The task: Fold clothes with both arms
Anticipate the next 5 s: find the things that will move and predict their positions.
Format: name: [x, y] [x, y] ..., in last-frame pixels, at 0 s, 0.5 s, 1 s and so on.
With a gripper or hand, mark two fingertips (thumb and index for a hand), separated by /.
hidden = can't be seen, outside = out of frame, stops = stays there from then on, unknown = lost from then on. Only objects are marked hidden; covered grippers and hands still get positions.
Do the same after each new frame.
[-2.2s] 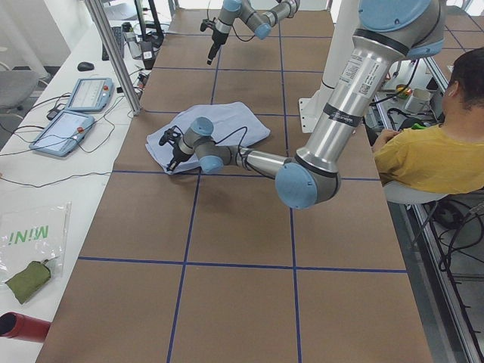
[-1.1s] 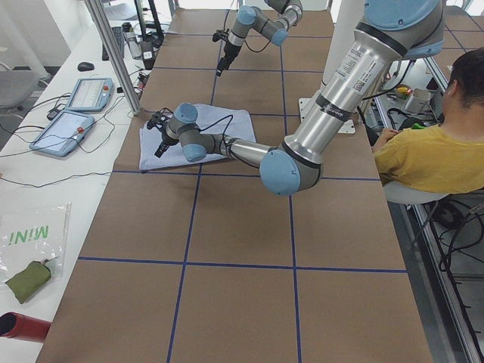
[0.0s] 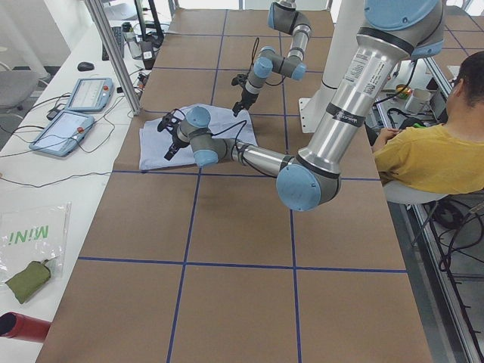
robot's left gripper: [168, 157]/[178, 143] [168, 158]/[179, 144] [168, 159]/[179, 145] [168, 159]/[179, 145] [168, 158]/[179, 144] [171, 157]/[181, 142] [205, 156]/[212, 139] [233, 157]/[236, 140] [242, 157]/[243, 142] [247, 154]/[248, 141] [250, 153]/[251, 141]
robot's right gripper: [235, 116]/[246, 110] [237, 120]/[248, 114] [236, 122]/[246, 116] [238, 122]/[245, 118] [240, 122]/[242, 120] stops

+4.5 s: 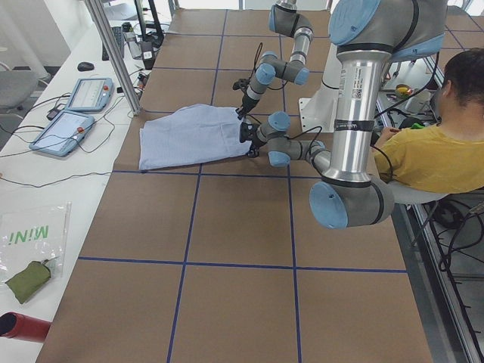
light blue shirt: [197, 138] [198, 137] [199, 135] [205, 132] [225, 121] [246, 110] [249, 107] [247, 109] [243, 113] [239, 118] [236, 120]
robot's left gripper: [247, 154]/[248, 141] [250, 153]/[251, 141] [251, 144]/[251, 144] [259, 122]/[259, 122] [277, 106]/[277, 105] [293, 90]/[293, 90] [296, 82]/[296, 82] [283, 84]/[283, 84] [257, 92]/[257, 92] [234, 108]/[234, 108] [223, 123]/[223, 123]
robot's right gripper: [240, 119]/[240, 119] [239, 119]/[240, 119] [239, 118]/[240, 118] [246, 103]/[247, 103] [269, 83]/[270, 83] [284, 71]/[284, 70] [276, 68]/[277, 68] [258, 69]/[259, 68] [240, 77]/[240, 77] [226, 90]/[226, 90] [218, 99]/[219, 98]

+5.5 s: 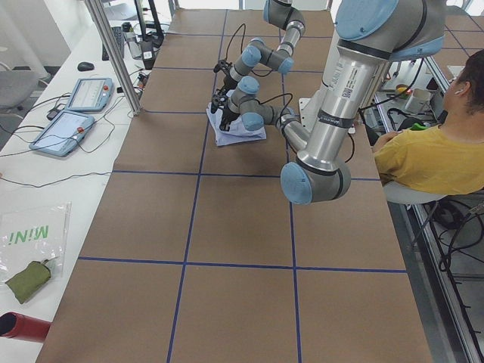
robot's left gripper: [220, 129]/[220, 129] [214, 129]/[218, 119] [214, 132]/[220, 118] [218, 135]/[222, 121] [228, 137]/[231, 124] [216, 143]/[219, 131] [194, 146]/[197, 135] [196, 130]/[201, 117] [199, 127]/[205, 114] [199, 129]/[206, 116] [200, 132]/[206, 119]
robot's right gripper: [217, 101]/[218, 100] [214, 104]/[220, 98] [218, 108]/[223, 99] [206, 91]/[211, 82] [203, 80]/[207, 71] [203, 79]/[207, 70] [204, 80]/[208, 70] [211, 82]/[215, 73] [232, 89]/[236, 80] [243, 97]/[248, 88] [245, 100]/[249, 91]

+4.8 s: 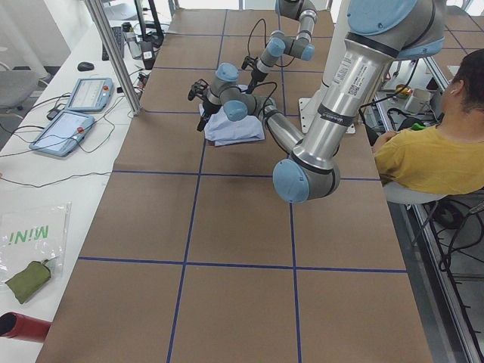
robot's left gripper: [199, 130]/[206, 117] [200, 133]/[207, 120] [200, 133]/[207, 120] [203, 132]/[210, 119] [218, 146]/[227, 133] [210, 176]/[226, 163] [215, 221]/[232, 204] [236, 248]/[246, 224] [250, 255]/[255, 229] [243, 251]/[249, 225] [243, 255]/[249, 229]
robot's right gripper: [245, 98]/[249, 89] [245, 104]/[248, 95] [245, 98]/[248, 90] [241, 78]/[244, 69] [226, 53]/[228, 45] [225, 22]/[223, 15] [236, 2]/outside [250, 2]/outside [252, 3]/outside stops

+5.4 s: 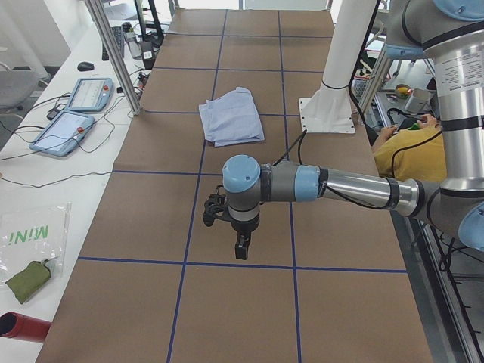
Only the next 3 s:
person's right hand: [418, 123]/[421, 116] [414, 125]/[418, 120] [410, 127]/[414, 123] outside outside outside outside

